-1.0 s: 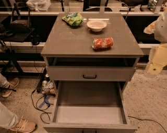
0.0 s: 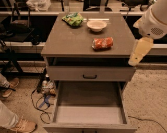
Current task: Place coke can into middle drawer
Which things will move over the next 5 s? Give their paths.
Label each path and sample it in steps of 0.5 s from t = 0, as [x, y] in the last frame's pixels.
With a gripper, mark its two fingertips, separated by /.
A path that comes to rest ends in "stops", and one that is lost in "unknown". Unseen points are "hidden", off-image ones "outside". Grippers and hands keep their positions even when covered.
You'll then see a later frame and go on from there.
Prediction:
red coke can: [103, 43] [103, 43] [103, 43] [103, 43] [103, 43] [105, 43] [107, 42] [109, 44] [113, 51] [103, 67] [97, 77]
robot gripper: [132, 64]/[134, 26] [118, 59]/[121, 26] [109, 56]/[112, 27] [105, 55]/[108, 30] [103, 55]/[105, 32] [106, 53]/[107, 35] [108, 50]/[109, 37] [111, 52]/[112, 41] [114, 60]/[114, 48] [102, 75]/[104, 64] [96, 84]/[98, 74]

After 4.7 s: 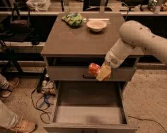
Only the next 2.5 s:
red coke can: [99, 72] [96, 80] [92, 87] [89, 95] [87, 101] [86, 103]
robot gripper: [99, 80]/[100, 69] [95, 87]/[97, 77] [90, 94]/[93, 85] [87, 101]/[90, 93] [83, 105]/[87, 98] [83, 107]/[87, 100]

